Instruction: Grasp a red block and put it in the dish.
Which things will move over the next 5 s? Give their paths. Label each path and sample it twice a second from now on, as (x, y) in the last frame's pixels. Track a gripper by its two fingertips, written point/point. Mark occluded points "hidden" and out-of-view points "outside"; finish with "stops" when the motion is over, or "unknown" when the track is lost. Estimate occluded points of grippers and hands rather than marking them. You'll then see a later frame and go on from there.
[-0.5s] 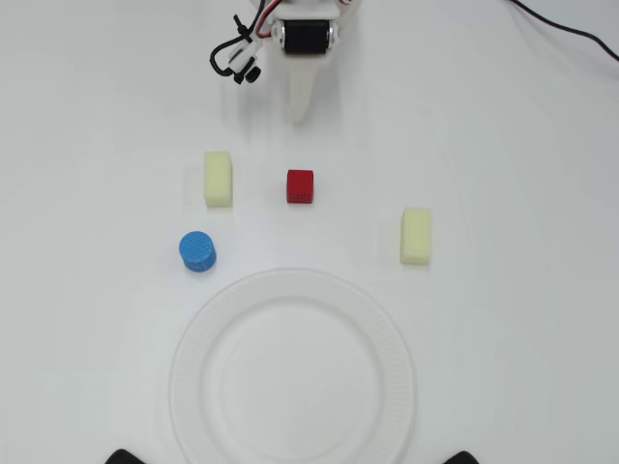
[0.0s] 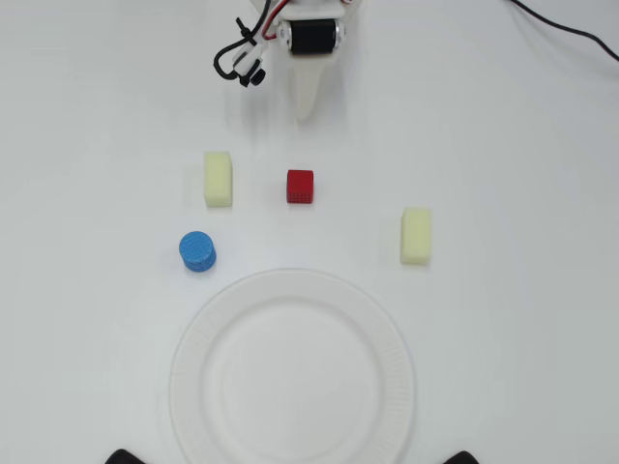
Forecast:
red block: (300, 187) (300, 187) (300, 187) (300, 187) (300, 187) (299, 185) (293, 176) (290, 196) (289, 234) (288, 272) (288, 300)
white gripper: (303, 120)/(302, 116) (312, 149)/(310, 144) (322, 179)/(318, 171) (324, 202)/(318, 188) (315, 217)/(306, 188) (304, 216)/(299, 191) (293, 203)/(293, 183) (289, 221)/(290, 202) (289, 260)/(289, 240) (288, 299)/(288, 277) (286, 312)/(286, 291)

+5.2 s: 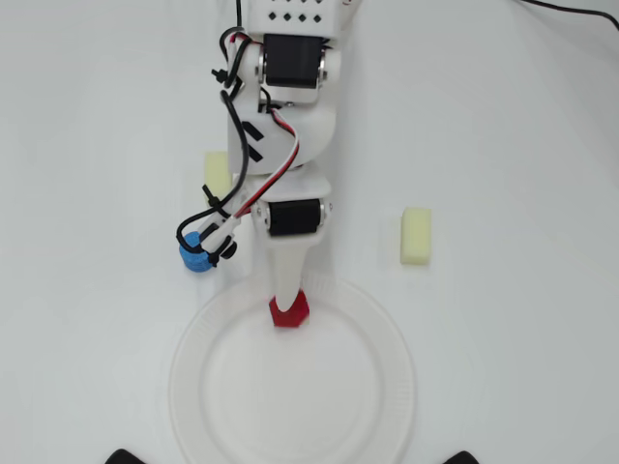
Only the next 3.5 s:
red block: (289, 308) (291, 334) (292, 360) (292, 365) stops
white gripper: (284, 310)/(285, 290) (302, 237)/(291, 214) (319, 164)/(297, 138) (312, 148)/(300, 120) (304, 138)/(301, 118) (301, 120)/(301, 117) stops

